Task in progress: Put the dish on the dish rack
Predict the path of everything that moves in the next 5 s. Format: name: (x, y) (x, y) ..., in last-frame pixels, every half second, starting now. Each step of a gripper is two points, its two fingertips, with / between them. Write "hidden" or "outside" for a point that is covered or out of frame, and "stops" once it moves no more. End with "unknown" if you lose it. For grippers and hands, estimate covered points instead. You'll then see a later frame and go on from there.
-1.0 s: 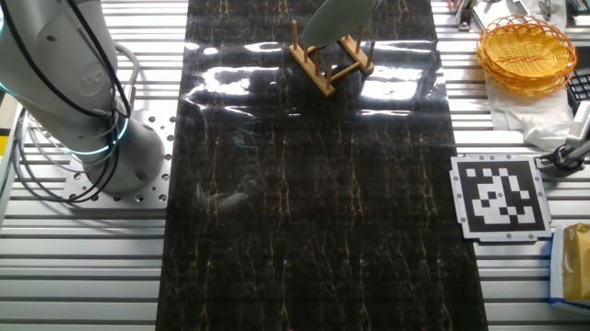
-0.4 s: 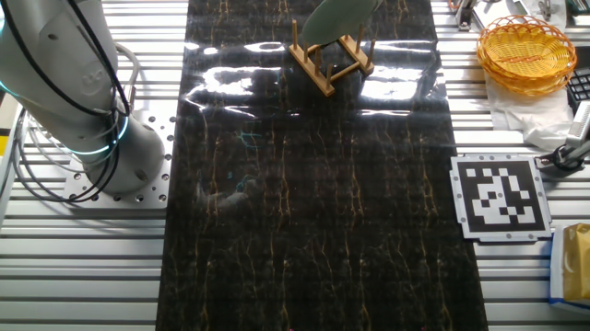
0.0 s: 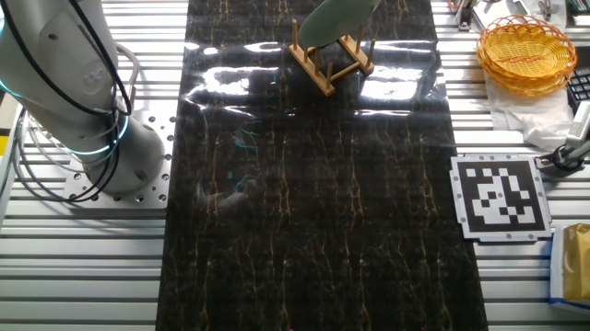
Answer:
pale green dish: (340, 13) (338, 13) (338, 13) (335, 18) (332, 24) stops
gripper: outside outside outside outside outside outside outside outside/(360, 3) (365, 36)/(365, 36) (366, 45)/(366, 45) (363, 48)/(363, 48)

